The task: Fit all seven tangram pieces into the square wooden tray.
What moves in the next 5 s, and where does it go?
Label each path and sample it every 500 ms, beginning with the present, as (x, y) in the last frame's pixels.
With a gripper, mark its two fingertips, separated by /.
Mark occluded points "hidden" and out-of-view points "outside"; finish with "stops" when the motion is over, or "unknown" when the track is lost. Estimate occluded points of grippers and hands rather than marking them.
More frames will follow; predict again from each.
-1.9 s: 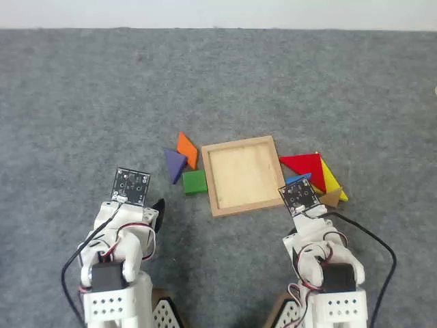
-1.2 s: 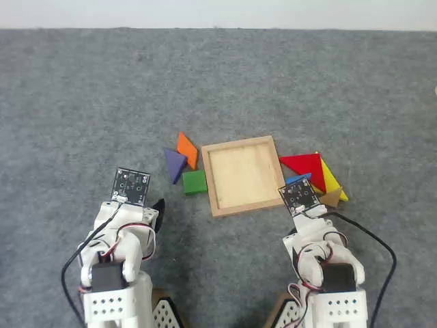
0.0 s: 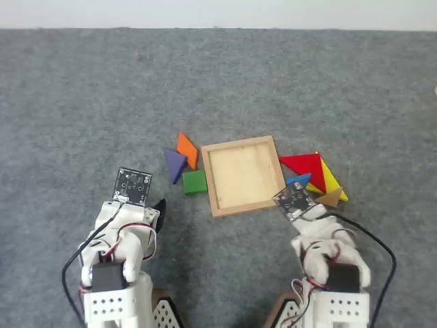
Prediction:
red large triangle: (308, 167) (308, 167) (308, 167) (308, 167) (324, 168) (345, 171) (349, 170) (341, 169) (333, 174) (317, 204) (316, 213)
yellow large triangle: (326, 181) (326, 181) (326, 181) (326, 181) (337, 183) (353, 187) (350, 187) (350, 187) (349, 187) hidden hidden
blue small triangle: (299, 182) (299, 182) (299, 182) (299, 182) (315, 179) (330, 171) (330, 169) (328, 170) (307, 178) stops
brown small triangle: (331, 198) hidden (331, 198) (331, 198) hidden (340, 202) (340, 203) (340, 203) (340, 203) hidden hidden
right gripper: (313, 221)/(322, 215) (323, 204)/(333, 198) (319, 161)/(336, 148) (305, 176)/(326, 156) (320, 176)/(338, 160) (341, 174)/(358, 163) (347, 166)/(364, 160) (338, 167)/(356, 161) (323, 179)/(346, 170) (324, 176)/(350, 167) (319, 202)/(343, 188)

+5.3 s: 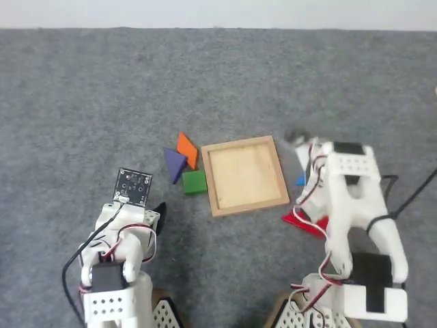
red large triangle: (315, 218) (323, 203) (338, 178) (346, 163) (346, 163) (347, 163) (348, 163) (349, 162) (350, 162) (349, 161) (345, 154)
right gripper: (315, 218)/(339, 201) (324, 212)/(342, 197) (342, 186)/(357, 177) (354, 173)/(370, 162) (356, 176)/(368, 153) (359, 175)/(362, 148) (362, 174)/(361, 148) (364, 174)/(360, 149) (365, 174)/(358, 149) (360, 172)/(355, 149) (348, 166)/(355, 145)

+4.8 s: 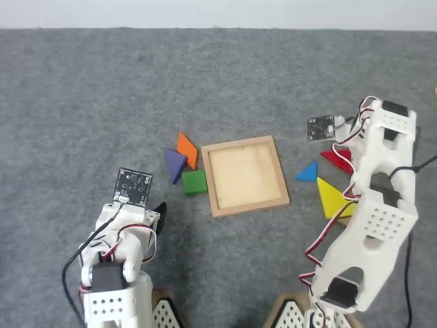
red large triangle: (347, 160) (343, 145) (318, 165) (302, 183) (302, 186) (301, 183) (294, 172) (289, 156) (288, 159) (286, 160) (274, 156)
square wooden tray: (245, 176) (245, 176) (245, 176) (245, 176) (245, 176) (245, 176) (244, 176) (244, 176) (244, 176) (241, 178) (229, 183)
purple medium triangle: (175, 163) (175, 163) (175, 163) (175, 163) (175, 163) (175, 163) (175, 163) (175, 163) (175, 163) (170, 164) (153, 167)
orange parallelogram: (187, 150) (187, 150) (187, 150) (187, 150) (187, 150) (187, 150) (187, 150) (187, 150) (187, 150) (184, 151) (173, 156)
green square: (195, 182) (195, 182) (195, 182) (195, 182) (195, 182) (195, 182) (195, 182) (195, 182) (195, 182) (191, 185) (178, 193)
right gripper: (355, 171)/(355, 148) (337, 160)/(355, 140) (293, 150)/(312, 132) (277, 148)/(298, 131) (316, 157)/(338, 141) (313, 203)/(335, 185) (296, 189)/(321, 172) (295, 161)/(323, 156) (281, 157)/(309, 154) (278, 153)/(304, 149) (273, 154)/(300, 149)

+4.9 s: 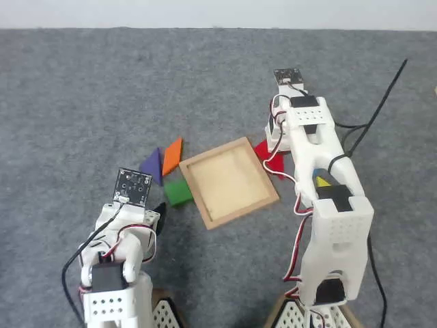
red large triangle: (274, 156) (272, 156) hidden (274, 155) (272, 150) (273, 149) (274, 148) (274, 146) (274, 146) (273, 143) (253, 144)
right gripper: (274, 152)/(301, 148) (266, 159)/(294, 153) (252, 159)/(281, 152) (259, 152)/(287, 148) (257, 150)/(286, 145) (258, 151)/(286, 146) (260, 148)/(286, 144) (260, 145)/(285, 143) (261, 145)/(284, 144) (260, 142)/(283, 141) (243, 151)/(261, 138)

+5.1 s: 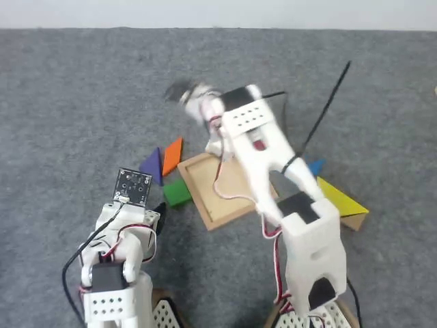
red large triangle: (249, 145) (228, 160) (221, 166) stops
right gripper: (238, 153)/(256, 137) (229, 175)/(227, 153) (225, 183)/(216, 158) (248, 191)/(244, 167) (284, 205)/(291, 185) (320, 219)/(338, 203) (330, 219)/(356, 209) (330, 218)/(354, 201) (334, 222)/(353, 196) (331, 220)/(350, 196) (328, 218)/(348, 195)

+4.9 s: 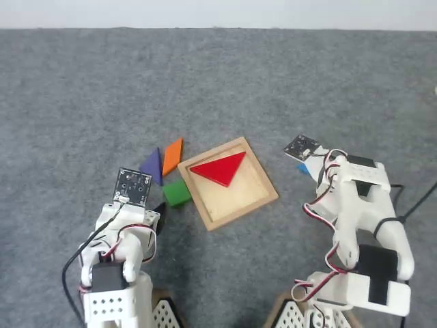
yellow large triangle: hidden hidden hidden hidden (332, 194) (331, 195) (331, 195) (327, 191) (319, 182) hidden hidden
right gripper: (328, 218)/(348, 195) (330, 219)/(349, 197) (326, 221)/(347, 197) (329, 212)/(347, 190) (322, 201)/(343, 184) (312, 199)/(337, 186) (311, 200)/(335, 188) (307, 195)/(329, 184) (299, 187)/(321, 176) (278, 193)/(282, 179) (258, 197)/(245, 182)

